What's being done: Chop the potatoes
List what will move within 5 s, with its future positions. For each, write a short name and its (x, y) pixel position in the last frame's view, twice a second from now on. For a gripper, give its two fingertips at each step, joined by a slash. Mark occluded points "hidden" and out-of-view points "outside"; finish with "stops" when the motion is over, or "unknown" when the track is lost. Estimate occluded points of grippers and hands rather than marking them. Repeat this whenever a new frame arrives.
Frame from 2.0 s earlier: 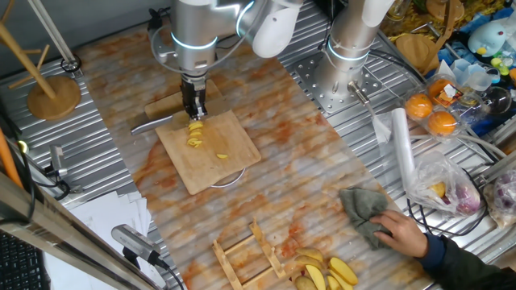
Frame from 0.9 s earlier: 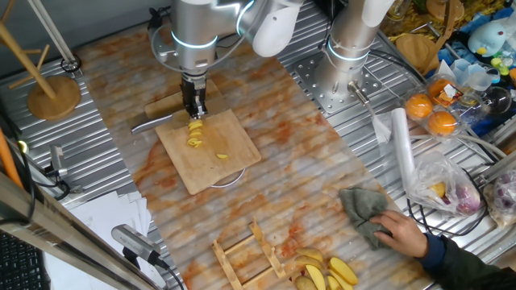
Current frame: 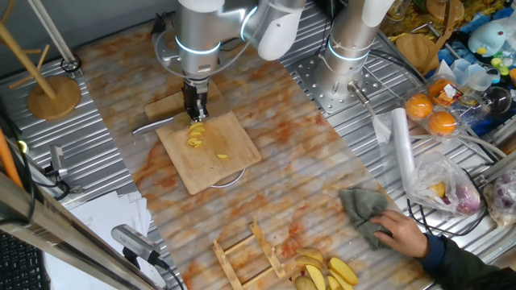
steel cleaver: (192, 117) (190, 114) (188, 111) (193, 106) stops
gripper: (193, 122)/(193, 122) (195, 124)/(195, 124) (190, 118)/(190, 118) (195, 113)/(194, 113) (193, 113)/(192, 113) stops

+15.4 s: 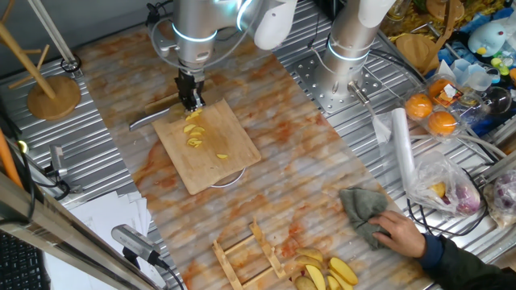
steel cleaver: (188, 106) (188, 106) (189, 106) (188, 106) (187, 105) (186, 105) (183, 106) (177, 108) (176, 114) (177, 112) (178, 110)
yellow potato piece: (193, 113) (192, 114) (192, 114) (192, 114) (191, 114) (191, 114) (188, 114) (184, 115) stops
gripper: (188, 113)/(188, 113) (188, 114)/(188, 114) (188, 114)/(188, 114) (187, 112)/(187, 112) (187, 113)/(187, 112) (188, 114)/(187, 113) (184, 112)/(183, 111) (182, 112)/(182, 111) (176, 121)/(176, 121) stops

